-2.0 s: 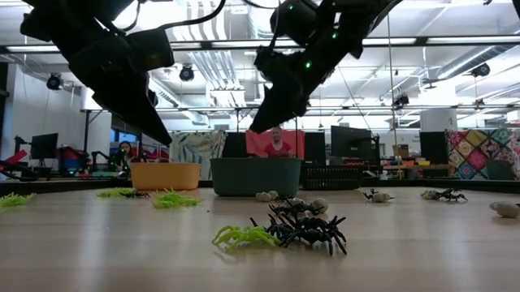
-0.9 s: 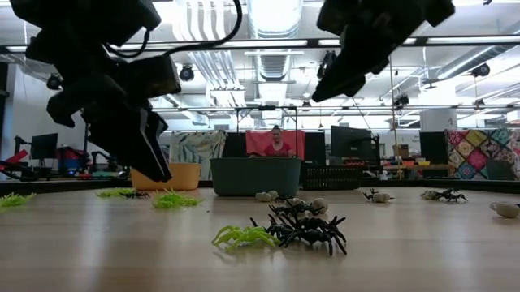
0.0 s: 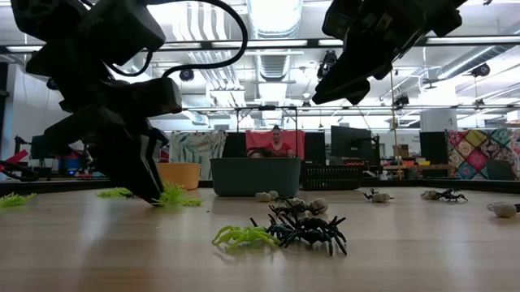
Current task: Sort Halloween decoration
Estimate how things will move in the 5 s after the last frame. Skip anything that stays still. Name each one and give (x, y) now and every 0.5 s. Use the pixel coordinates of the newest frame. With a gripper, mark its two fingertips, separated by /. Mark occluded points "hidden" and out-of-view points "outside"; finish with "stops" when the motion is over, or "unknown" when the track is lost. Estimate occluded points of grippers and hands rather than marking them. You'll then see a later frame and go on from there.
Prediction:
green toy spider: (170, 192) (170, 178) (183, 145) (208, 102) (220, 88) (223, 88) (240, 104) (263, 127) hidden hidden hidden
robot's left gripper: (161, 204)/(159, 205) (160, 200)/(160, 200) (171, 158)/(171, 158) (210, 102)/(210, 102) (214, 96)/(214, 96) (215, 96)/(215, 96) (206, 112)/(204, 111) (185, 137)/(184, 138) (170, 156)/(171, 157) (139, 173)/(139, 175) (139, 185)/(136, 191)
robot's right gripper: (318, 93)/(315, 101) (318, 93)/(315, 101) (305, 79)/(302, 88) (251, 91)/(251, 99) (221, 85)/(221, 98) (220, 89)/(220, 91) (235, 104)/(235, 105) (265, 137)/(265, 137) (266, 139)/(268, 139) (265, 121)/(267, 126) (264, 115)/(265, 121)

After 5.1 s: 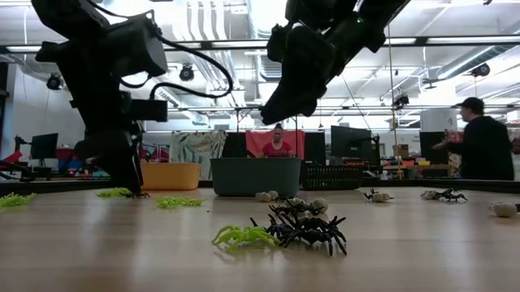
black toy spider: (136, 195) (137, 194) (139, 192) (140, 192) (141, 194) (142, 197) (142, 197) (143, 197) (146, 194) (154, 161) (167, 125)
robot's left gripper: (140, 185)/(138, 192) (140, 195)/(139, 200) (138, 197)/(138, 197) (143, 163)/(143, 163) (150, 136)/(150, 136) (144, 142)/(144, 142) (144, 177)/(140, 178) (143, 200)/(137, 205) (140, 201)/(140, 202) (149, 169)/(149, 169) (174, 109)/(174, 109)

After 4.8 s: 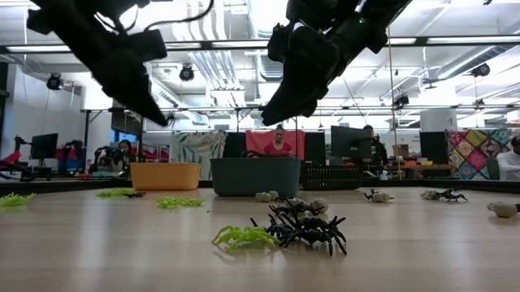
black toy spider: (168, 120) (166, 133) (162, 152) hidden hidden hidden hidden hidden hidden hidden hidden
robot's left gripper: (167, 124)/(167, 124) (171, 117)/(171, 117) (155, 161)/(155, 161) (158, 170)/(158, 170) (152, 169)/(153, 169) (161, 146)/(166, 146) (195, 72)/(198, 68) (210, 44)/(211, 36) (213, 52)/(214, 44) stops
robot's right gripper: (266, 117)/(266, 123) (266, 117)/(266, 122) (266, 117)/(266, 123) (266, 117)/(266, 123) (266, 117)/(266, 123) (277, 102)/(278, 109) (323, 117)/(328, 126) (384, 127)/(388, 134) (395, 141)/(387, 143) (390, 161)/(383, 161) (380, 170)/(375, 169)

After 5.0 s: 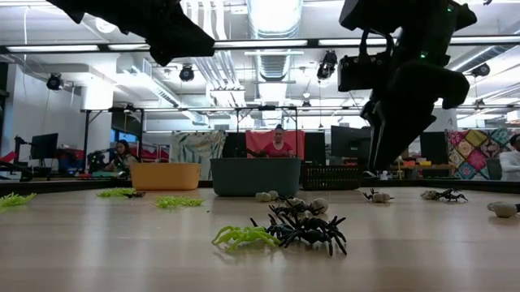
small white toy skull: (380, 198) (380, 198) (372, 183) (364, 169) hidden hidden hidden hidden hidden hidden hidden
robot's left gripper: (213, 53)/(213, 45) (213, 52)/(214, 45) (213, 52)/(214, 45) (213, 52)/(214, 45) (214, 51)/(214, 43) (214, 51)/(214, 43) (214, 51)/(214, 43) (206, 66)/(208, 57) (148, 127)/(156, 121) (134, 141)/(142, 135) (142, 149)/(143, 148)
robot's right gripper: (380, 170)/(375, 169) (388, 200)/(382, 196) (386, 201)/(385, 200) (368, 168)/(368, 168) (298, 103)/(298, 103) (319, 132)/(319, 132) (337, 166)/(338, 166) (337, 159)/(341, 159) (321, 113)/(323, 115) (307, 61)/(306, 65) (300, 62)/(299, 65)

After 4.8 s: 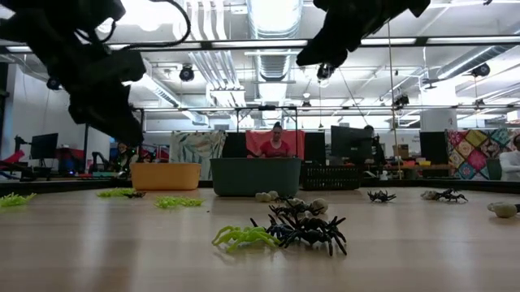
black toy spider: (135, 195) (135, 195) (135, 195) (136, 193) (137, 192) (141, 189) (153, 159) (156, 124) (174, 119) (174, 134) (162, 151)
robot's left gripper: (138, 145)/(141, 142) (135, 166)/(137, 166) (141, 166)/(143, 167) (134, 194)/(137, 197) (134, 197)/(137, 200) (138, 195)/(138, 195) (157, 168)/(157, 168) (151, 124)/(151, 124) (168, 121)/(168, 121) (172, 137)/(172, 137) (159, 159)/(159, 159)
robot's right gripper: (299, 61)/(298, 64) (302, 70)/(301, 73) (297, 70)/(297, 73) (294, 68)/(293, 71) (292, 71)/(292, 74) (292, 71)/(292, 74) (293, 72)/(292, 75) (293, 74)/(292, 76) (290, 80)/(290, 81) (296, 75)/(297, 75) (298, 81)/(299, 81)

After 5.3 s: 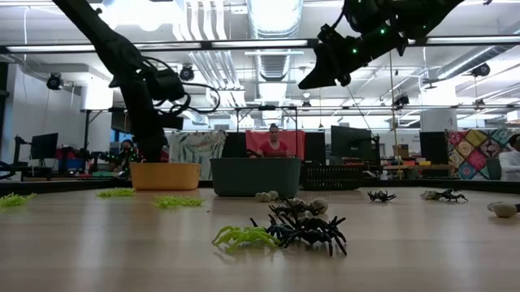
black toy spider: (379, 196) (379, 196) (379, 196) (379, 196) (379, 196) (379, 196) (379, 196) (379, 196) (368, 197) (352, 197) (352, 197)
robot's left gripper: (158, 170)/(158, 170) (155, 160)/(158, 162) (181, 107)/(185, 106) (208, 56)/(210, 52) (207, 52)/(210, 49) (208, 53)/(210, 50) (209, 56)/(211, 53) (210, 62)/(212, 61) stops
robot's right gripper: (300, 86)/(301, 87) (296, 86)/(297, 88) (306, 78)/(306, 83) (340, 105)/(342, 110) (388, 170)/(391, 171) (377, 176)/(379, 177) (395, 170)/(392, 171) (384, 172)/(377, 172) (387, 200)/(381, 198) (380, 187)/(380, 187) (373, 164)/(373, 164)

